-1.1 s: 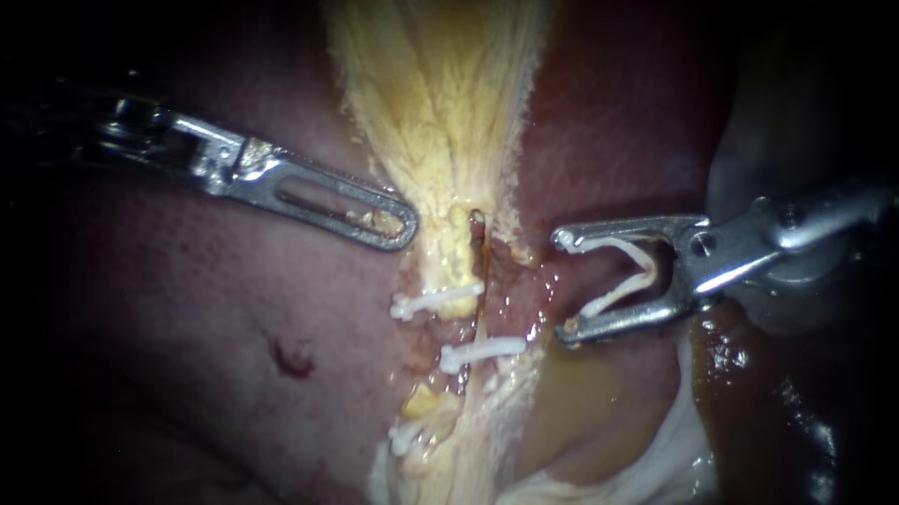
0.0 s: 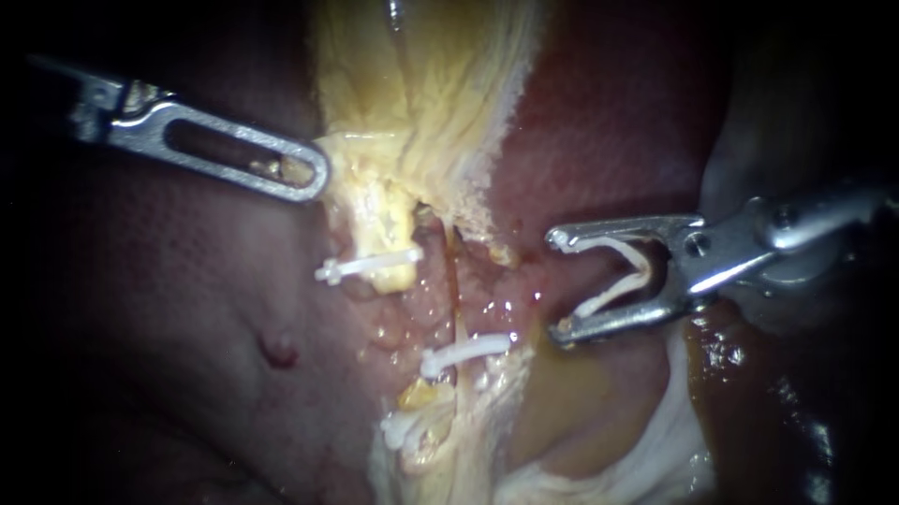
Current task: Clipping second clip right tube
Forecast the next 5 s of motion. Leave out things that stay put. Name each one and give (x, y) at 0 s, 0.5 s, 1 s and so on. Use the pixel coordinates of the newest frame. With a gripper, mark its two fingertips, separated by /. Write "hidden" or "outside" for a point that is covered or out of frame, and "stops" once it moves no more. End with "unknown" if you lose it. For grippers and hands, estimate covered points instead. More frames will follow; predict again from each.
white surgical clip: (604, 275) (542, 310) (508, 320) (476, 330) (458, 341) (456, 353) (447, 371) (443, 381) (446, 378) (445, 373) (447, 370)
right gripper: (549, 237)/(552, 334) (496, 279)/(493, 365) (468, 290)/(465, 369) (432, 304)/(427, 376) (413, 318)/(415, 388) (406, 329)/(416, 400) (393, 346)/(407, 421) (387, 358)/(403, 430) (388, 366)/(401, 417) (388, 376)/(396, 398) (391, 377)/(398, 390)

